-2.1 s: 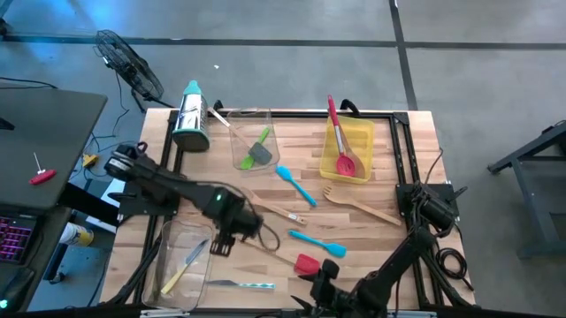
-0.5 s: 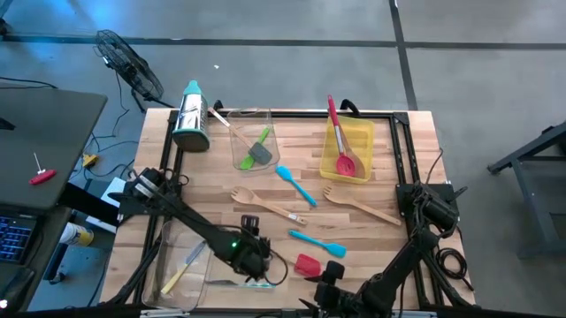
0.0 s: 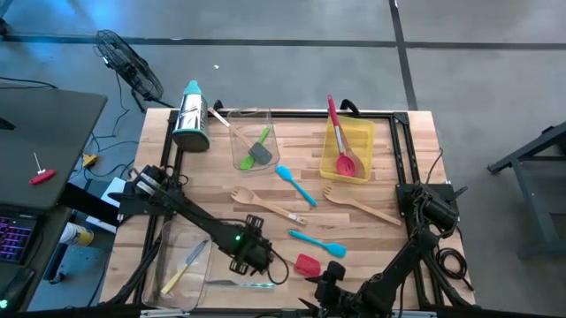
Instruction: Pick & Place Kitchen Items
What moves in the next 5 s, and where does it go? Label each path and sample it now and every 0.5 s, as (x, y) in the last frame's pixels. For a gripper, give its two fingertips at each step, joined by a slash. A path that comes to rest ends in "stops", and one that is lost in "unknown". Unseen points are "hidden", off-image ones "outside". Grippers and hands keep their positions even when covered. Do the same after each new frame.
robot's right gripper: (300, 298)/(306, 280) (300, 297)/(306, 280) (300, 297)/(306, 280) (302, 298)/(308, 280) (327, 279)/(333, 263) (323, 279)/(323, 263) (319, 276)/(315, 262) (319, 267)/(312, 256) (313, 260)/(305, 251) (310, 260)/(306, 255) (307, 258)/(305, 255)

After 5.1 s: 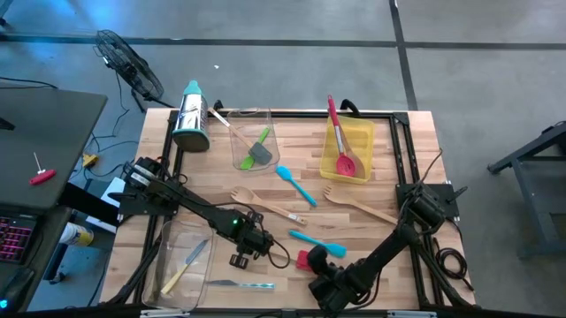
red spatula with wooden handle: (285, 253) (285, 252) (285, 250) (284, 245) (283, 239) (285, 267) (283, 301) hidden hidden (282, 316) (280, 316)
robot's left gripper: (251, 245)/(249, 249) (254, 246)/(253, 250) (256, 243)/(255, 248) (283, 249)/(281, 254) (269, 278)/(266, 285) (238, 304)/(235, 311) (251, 292)/(252, 299) outside outside outside outside
robot's right gripper: (306, 258)/(305, 256) (308, 257)/(308, 257) (309, 255)/(309, 255) (310, 252)/(310, 252) (314, 247)/(314, 247) (334, 270)/(334, 270) (336, 316)/(336, 316) outside outside outside outside

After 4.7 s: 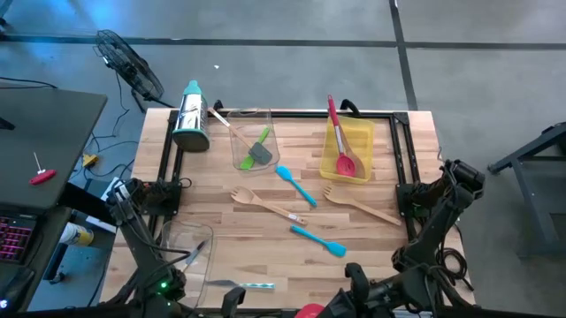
red spatula with wooden handle: (282, 316) (279, 316) (273, 316) (270, 316) (272, 306) (235, 248) (203, 176) (229, 126) (260, 109) (264, 111) (258, 118)
robot's left gripper: outside outside outside outside outside (260, 247)/(260, 248) (206, 157)/(206, 158) (250, 122)/(250, 123) (275, 110)/(276, 111) (269, 102)/(269, 103) (260, 105)/(260, 106)
robot's right gripper: outside (311, 315)/(311, 315) (305, 309)/(305, 309) (305, 311)/(305, 311) (310, 311)/(309, 297) outside/(324, 298) outside outside outside outside outside/(295, 315)

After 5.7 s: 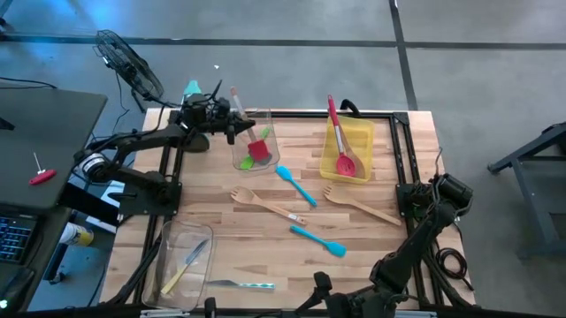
red spatula with wooden handle: (249, 126) (252, 134) (255, 141) (256, 146) stops
clear plastic container: (253, 139) (253, 143) (252, 147) stops
robot's left gripper: (256, 122)/(256, 123) (263, 134)/(263, 134) (265, 138)/(265, 138) (264, 143)/(264, 144) (264, 142)/(265, 144) (263, 137)/(265, 140) (259, 140)/(264, 144) (251, 135)/(259, 141) (227, 154)/(235, 161) (211, 191)/(215, 202) (233, 245)/(231, 259)
robot's right gripper: outside/(294, 313) outside/(293, 310) outside/(293, 309) outside/(293, 308) outside/(293, 308) outside/(293, 308) outside/(293, 308) outside/(287, 303) outside/(289, 304) outside/(292, 305) outside/(294, 297)

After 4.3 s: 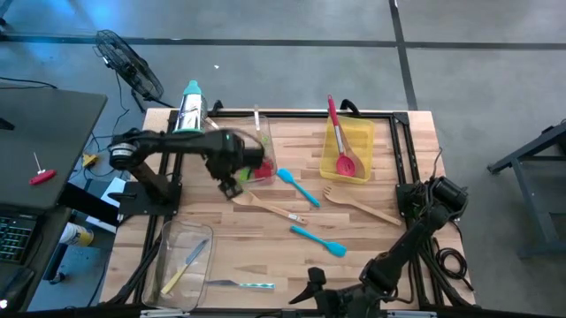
robot's left gripper: (217, 177)/(223, 187) (217, 218)/(217, 231) (243, 246)/(242, 259) (250, 246)/(249, 260) (249, 245)/(248, 258) (247, 243)/(246, 257) stops
robot's right gripper: outside/(289, 305) outside/(296, 302) (291, 292)/(291, 270) (303, 251)/(307, 235) (305, 246)/(309, 232) (305, 246)/(309, 231) (304, 246)/(307, 231) (305, 243)/(308, 229) (307, 241)/(312, 228) (308, 238)/(312, 227) (313, 231)/(313, 230)

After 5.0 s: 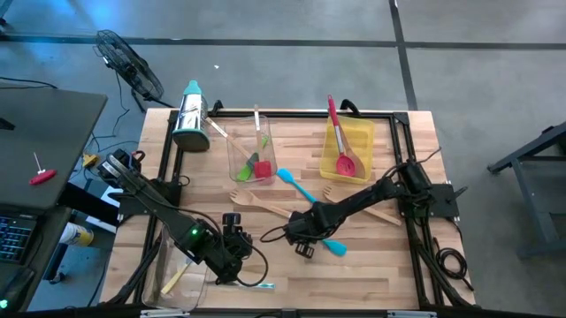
blue silicone spatula: (321, 240) (322, 240) (328, 244) (329, 246) (326, 246) (319, 250) (316, 264) (310, 270) (303, 275) (300, 274) (299, 273)
robot's left gripper: (248, 240)/(247, 253) (248, 239)/(247, 252) (252, 233)/(252, 246) (252, 232)/(252, 245) (248, 232)/(248, 244) (261, 237)/(261, 250) (266, 255)/(264, 268) (276, 264)/(274, 280) (278, 273)/(274, 289) (283, 268)/(279, 283) (281, 275)/(280, 279)
robot's right gripper: (313, 231)/(313, 230) (313, 234)/(314, 233) (317, 237)/(317, 236) (318, 240)/(318, 239) (316, 239)/(317, 238) (303, 246)/(304, 245) (298, 260)/(298, 259) (287, 275)/(287, 274) (282, 275)/(282, 273) (279, 276)/(279, 275) (279, 281)/(279, 271)

